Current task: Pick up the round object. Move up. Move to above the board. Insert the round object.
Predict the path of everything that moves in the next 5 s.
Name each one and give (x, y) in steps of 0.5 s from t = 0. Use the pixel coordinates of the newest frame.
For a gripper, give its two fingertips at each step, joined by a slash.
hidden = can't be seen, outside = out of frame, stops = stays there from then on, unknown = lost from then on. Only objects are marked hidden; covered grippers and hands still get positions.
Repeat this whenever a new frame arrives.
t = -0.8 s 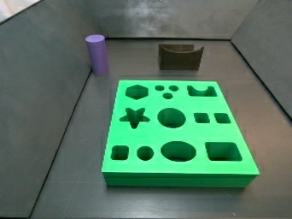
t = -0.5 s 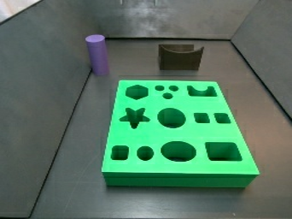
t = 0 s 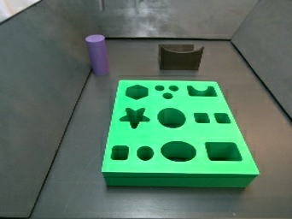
purple cylinder: (98, 55) (98, 55) (98, 55) (98, 55) (98, 56) (97, 52) (96, 47) (104, 35) (114, 22) (122, 8) (125, 1)
gripper: (136, 12)/(106, 12) (112, 32)/(83, 31) (108, 46)/(79, 45) (106, 51)/(90, 50) (105, 51)/(92, 51) (104, 52)/(91, 51) (103, 44)/(90, 44) (105, 31)/(92, 31) (121, 13)/(106, 14) outside outside

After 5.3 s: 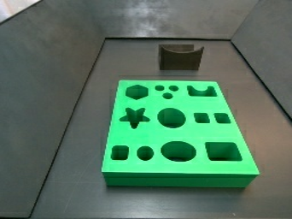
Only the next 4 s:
purple cylinder: hidden hidden hidden (145, 0) (161, 8) (177, 39) (182, 69) (180, 84) (176, 95)
gripper: outside outside outside outside outside (194, 31)/(166, 33) (198, 64)/(173, 66) (195, 79)/(171, 80) (188, 93)/(165, 94)

